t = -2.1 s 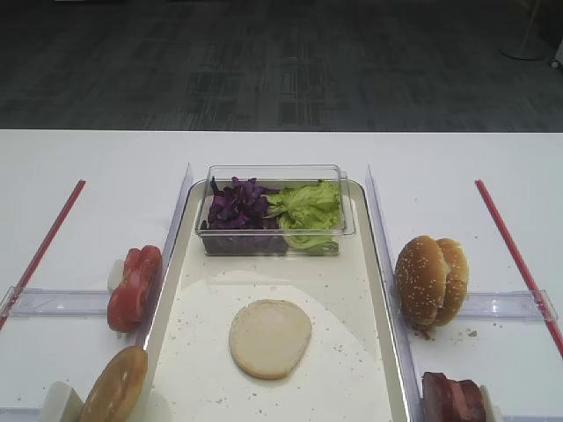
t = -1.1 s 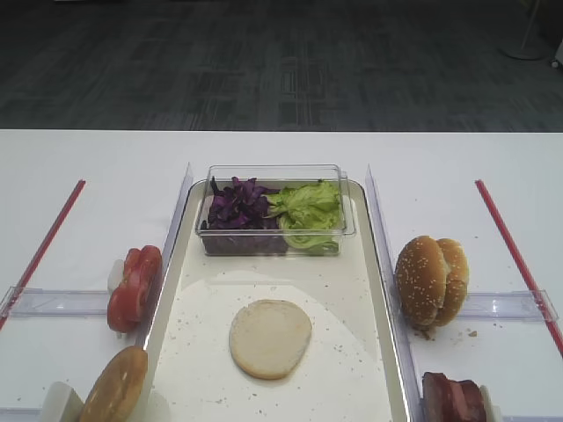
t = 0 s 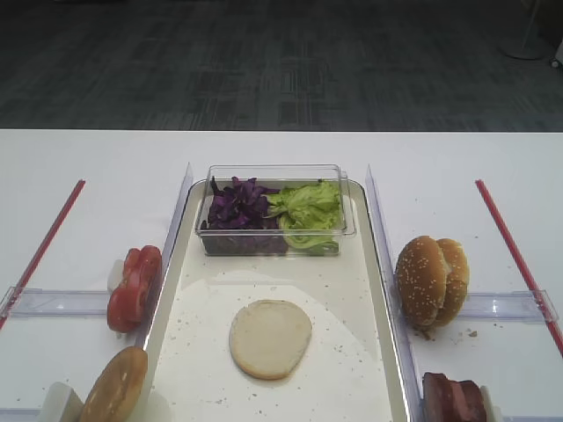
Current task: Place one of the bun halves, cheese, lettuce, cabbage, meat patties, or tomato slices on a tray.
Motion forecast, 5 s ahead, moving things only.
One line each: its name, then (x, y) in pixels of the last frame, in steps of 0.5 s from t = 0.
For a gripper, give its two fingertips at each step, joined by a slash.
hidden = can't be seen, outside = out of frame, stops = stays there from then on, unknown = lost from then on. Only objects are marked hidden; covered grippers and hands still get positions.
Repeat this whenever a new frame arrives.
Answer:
robot's right gripper: outside (537, 102)/outside (495, 146)/(540, 145) (485, 171)/(529, 171) (485, 171)/(528, 171) (466, 179)/(509, 177) (402, 192)/(443, 187) (337, 169)/(377, 162) (288, 191)/(326, 181) (278, 201)/(315, 190) (280, 199)/(312, 188)

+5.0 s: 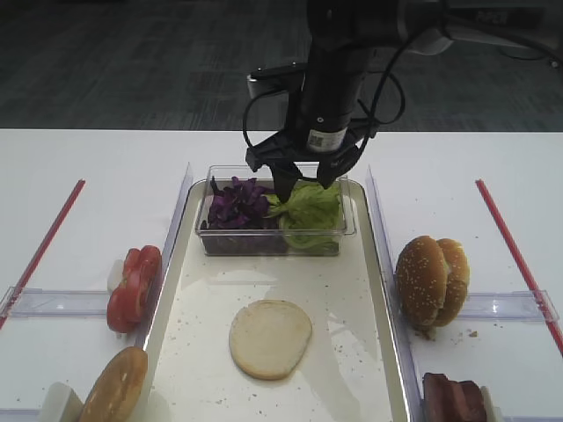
robot's right gripper: (280, 199)/(312, 188) (283, 213)/(311, 202) (282, 222)/(310, 210) (282, 219)/(309, 208) (289, 217)/(314, 206) (292, 229)/(315, 218) (297, 227)/(312, 220) (299, 211)/(307, 208) (303, 210)/(307, 208) (304, 211)/(308, 209) (305, 201)/(308, 200)

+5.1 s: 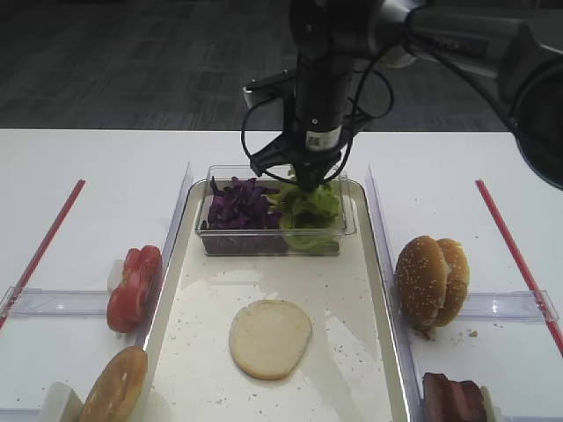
green lettuce leaf: (305, 197) (302, 181) (297, 165) (291, 167) (285, 142) (281, 166) (276, 224) (268, 288) (267, 308) (268, 321) (268, 325)
robot's right gripper: (301, 192)/(304, 190) (295, 167)/(299, 166) (291, 153)/(295, 152) (282, 156)/(286, 154) (278, 135)/(282, 134) (273, 152)/(278, 151) (256, 213)/(261, 211) (253, 285)/(258, 282) (257, 293)/(262, 289) (256, 315)/(261, 311) (257, 322)/(261, 318)

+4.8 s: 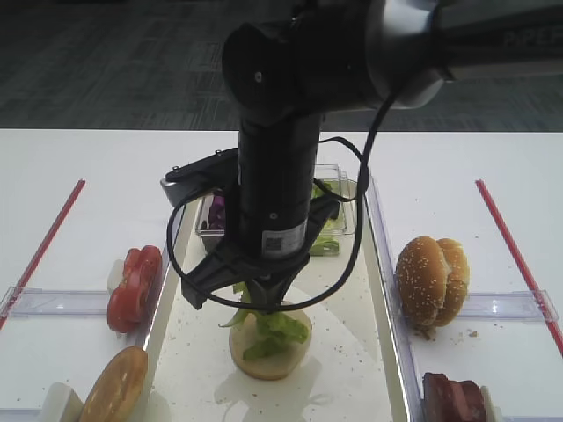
green lettuce leaf: (267, 324) (269, 325) (271, 326) (273, 327) (274, 330) (272, 332) (270, 336) stops
robot's right gripper: (255, 318)/(259, 314) (260, 318)/(264, 315) (260, 316)/(264, 312) (261, 327)/(265, 324) (262, 337)/(267, 333) (250, 347)/(271, 329) (235, 361)/(284, 318) (237, 361)/(287, 317) (200, 301)/(253, 262) (192, 261)/(245, 222) (205, 256)/(253, 214)

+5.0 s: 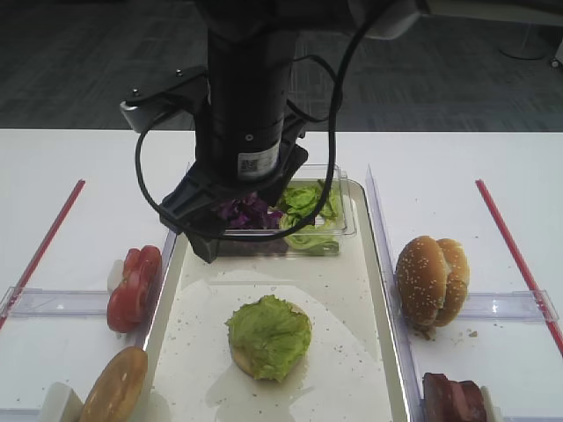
robot's right gripper: (205, 256)/(253, 214) (258, 217)/(301, 186) (368, 163)/(407, 148) (461, 142)/(505, 134) (514, 137)/(560, 132) (513, 136)/(559, 132) (534, 146)/outside outside outside outside outside

